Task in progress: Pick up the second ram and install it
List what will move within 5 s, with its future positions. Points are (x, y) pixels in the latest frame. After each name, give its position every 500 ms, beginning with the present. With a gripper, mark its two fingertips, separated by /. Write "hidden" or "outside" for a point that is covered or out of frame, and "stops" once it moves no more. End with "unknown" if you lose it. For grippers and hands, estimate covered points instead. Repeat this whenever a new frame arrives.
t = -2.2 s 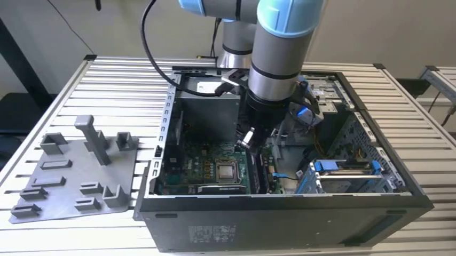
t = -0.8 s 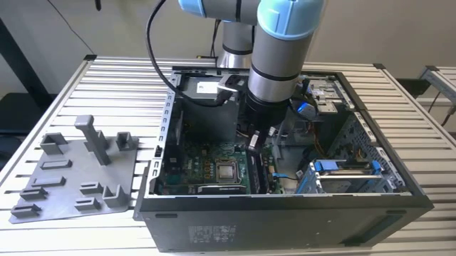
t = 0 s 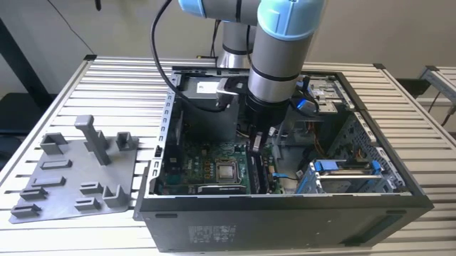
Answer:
gripper: (261, 140)/(261, 141) (261, 140)/(261, 141) (261, 141)/(261, 141) (261, 141)/(261, 141) (262, 144)/(262, 144) (263, 146)/(263, 146) (263, 148)/(263, 148) stops

